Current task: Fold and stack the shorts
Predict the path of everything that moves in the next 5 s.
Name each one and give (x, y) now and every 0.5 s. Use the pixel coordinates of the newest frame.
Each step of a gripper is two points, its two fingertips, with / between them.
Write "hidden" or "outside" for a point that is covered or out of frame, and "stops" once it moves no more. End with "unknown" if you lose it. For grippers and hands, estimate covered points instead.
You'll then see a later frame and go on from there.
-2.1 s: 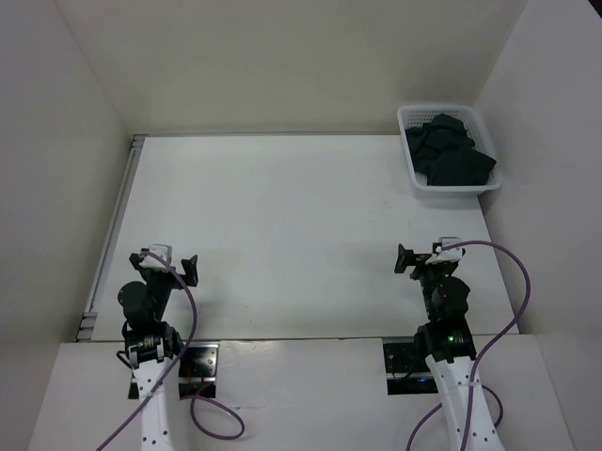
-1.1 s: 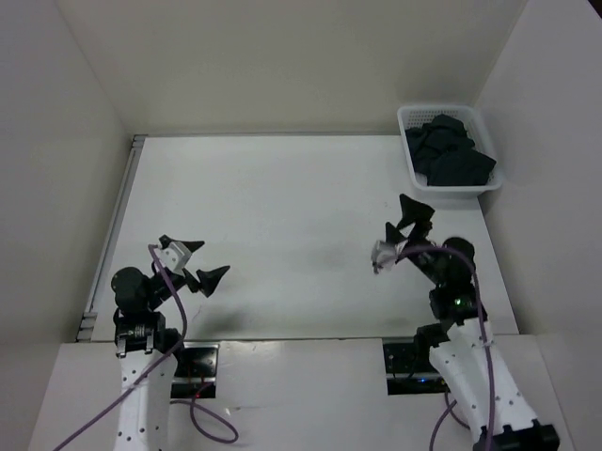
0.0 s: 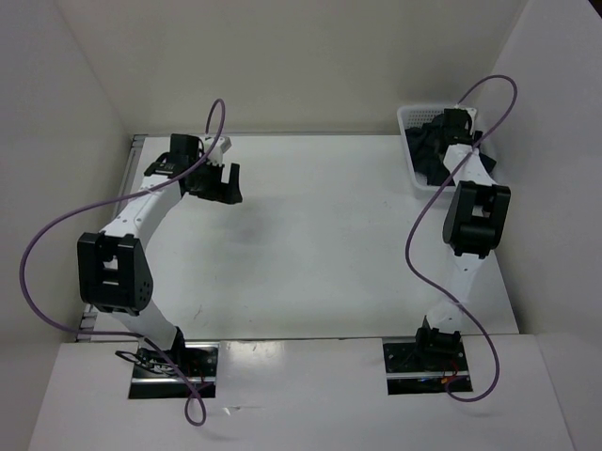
dark shorts: (450, 152) (443, 142) (400, 79) (279, 205) (269, 213) (269, 213) (269, 213) (277, 174) (253, 108) (281, 214) (288, 235)
robot's left gripper: (217, 193)/(241, 199) (215, 192)/(240, 198) (204, 175)/(231, 181) (186, 168)/(217, 174) (228, 238)/(253, 253) (214, 252)/(234, 264) (217, 257)/(217, 257) (183, 157)/(183, 157) (146, 101)/(146, 101) (196, 259)/(197, 259) (196, 287)/(206, 293)
robot's right gripper: (450, 160)/(470, 163) (450, 147)/(450, 147) outside (319, 123)/(346, 120) (331, 160)/(355, 154) (329, 174)/(348, 177) (331, 183)/(333, 184) (328, 122)/(328, 122) (334, 72)/(334, 72) (355, 250)/(355, 250) (365, 271)/(366, 269)

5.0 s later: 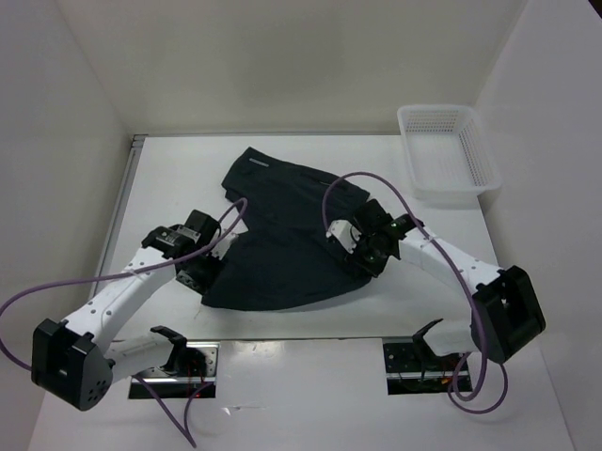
robot's left gripper: (197, 287)/(208, 293) (207, 259)/(223, 266) (225, 281)/(238, 291) (221, 299)/(228, 304) (220, 278)/(232, 284) (228, 293)/(228, 293) (215, 300)/(222, 305) (219, 280)/(231, 289) (215, 301)/(225, 311) (196, 183)/(214, 186) (219, 197)/(234, 200)
robot's right gripper: (365, 275)/(368, 269) (385, 268)/(390, 252) (333, 235)/(336, 231) (324, 236)/(328, 232) (323, 235)/(327, 231) (323, 235)/(327, 231) (323, 235)/(327, 231) (323, 229)/(329, 222) (331, 223)/(337, 217) (351, 177)/(361, 174) (352, 181)/(363, 178)

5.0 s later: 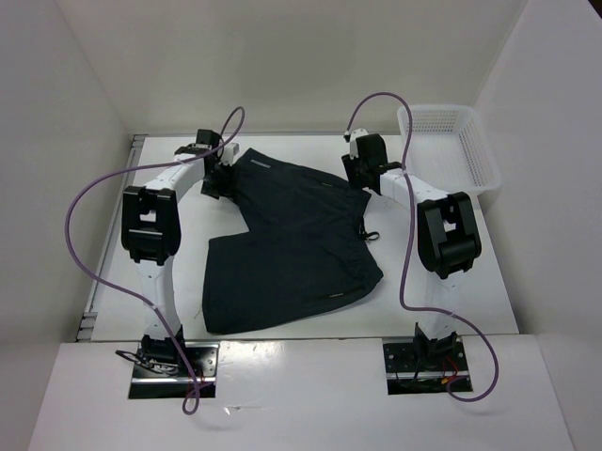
dark shorts: (289, 245) (289, 245) (289, 245) (287, 247) (287, 248) (287, 248) (287, 248) (287, 247) (287, 247) (289, 246) (299, 219)
robot's left gripper: (220, 197)/(234, 200) (228, 199)/(239, 201) (232, 201)/(232, 201) (208, 227)/(208, 227) (214, 165)/(234, 169) (236, 168)/(255, 172) (254, 171)/(254, 171) (254, 163)/(254, 163) (254, 165)/(254, 165) (257, 172)/(257, 172) (236, 141)/(236, 141)
robot's right gripper: (352, 181)/(363, 178) (352, 184)/(362, 180) (354, 190)/(363, 185) (355, 194)/(364, 190) (353, 177)/(364, 171) (354, 183)/(370, 175) (354, 191)/(366, 184) (359, 190)/(359, 190) (356, 194)/(370, 190) (362, 196)/(362, 196) (363, 154)/(363, 154)

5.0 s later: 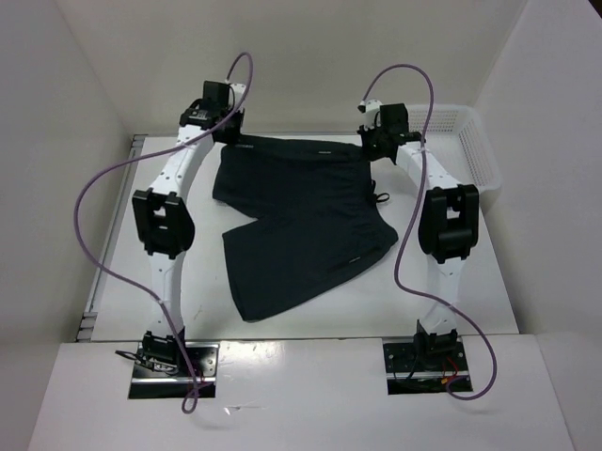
dark shorts: (298, 218) (306, 238) (311, 258) (313, 268) (318, 272) (318, 272) (318, 272) (318, 272) (319, 270) (320, 264) (320, 243)
robot's left gripper: (238, 140)/(238, 140) (240, 195)/(240, 195) (246, 260)/(246, 260) (259, 269)/(259, 269) (248, 313)/(254, 322) (252, 288)/(260, 297) (253, 305)/(265, 318) (257, 317)/(266, 325) (264, 326)/(264, 326) (255, 246)/(255, 246) (236, 167)/(236, 167)
robot's right gripper: (363, 154)/(363, 154) (373, 175)/(373, 175) (381, 228)/(381, 228) (390, 233)/(390, 233) (398, 253)/(400, 247) (388, 231)/(394, 218) (377, 251)/(385, 227) (390, 255)/(396, 236) (394, 247)/(394, 247) (381, 200)/(381, 200) (385, 157)/(385, 157)

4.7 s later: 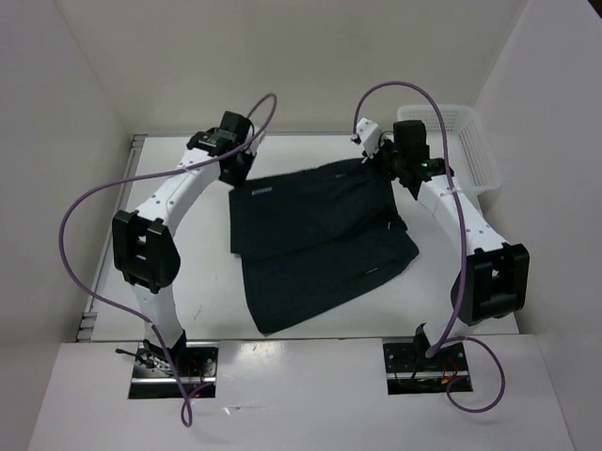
dark shorts: (317, 241) (322, 244) (327, 264) (331, 276) (332, 280) stops
robot's left gripper: (239, 186)/(239, 186) (250, 206)/(250, 206) (263, 272)/(263, 272) (267, 318)/(267, 318) (261, 319)/(268, 329) (252, 254)/(260, 257) (256, 268)/(264, 272) (256, 271)/(264, 274) (255, 270)/(263, 274) (253, 270)/(262, 274) (247, 264)/(256, 269)
robot's right gripper: (377, 165)/(377, 165) (388, 173)/(388, 173) (396, 200)/(396, 200) (406, 245)/(406, 245) (408, 259)/(409, 239) (348, 236)/(348, 236) (327, 266)/(327, 266) (329, 281)/(329, 281) (340, 299)/(340, 299) (342, 307)/(342, 307) (359, 300)/(359, 300)

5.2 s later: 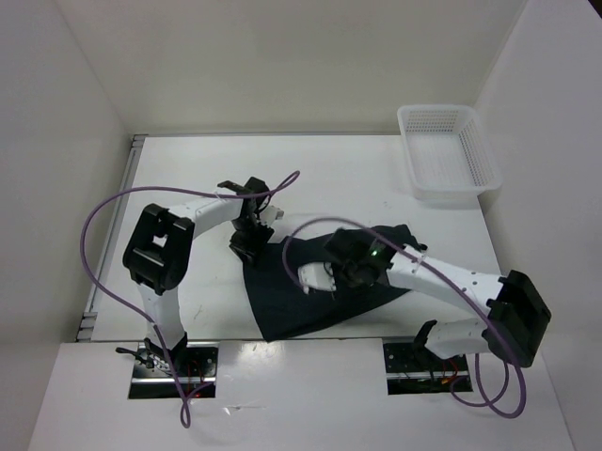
dark shorts: (331, 281) (331, 281) (323, 266) (308, 240) (294, 214) (292, 210) (292, 210) (293, 211) (292, 211) (292, 210) (293, 205)
robot's left gripper: (246, 261)/(255, 266) (247, 256)/(260, 264) (256, 265)/(258, 266) (245, 236)/(245, 236) (222, 184)/(241, 191) (228, 222)/(247, 229) (226, 245)/(237, 249) (227, 245)/(227, 245) (221, 223)/(221, 223) (222, 225)/(222, 225) (216, 172)/(216, 172)
robot's right gripper: (349, 283)/(349, 283) (376, 223)/(386, 212) (390, 233)/(393, 229) (378, 202)/(378, 202) (348, 172)/(360, 165) (350, 188)/(361, 176) (357, 215)/(366, 203) (365, 213)/(366, 213) (364, 202)/(365, 200) (363, 204)/(365, 199) (358, 142)/(358, 142)

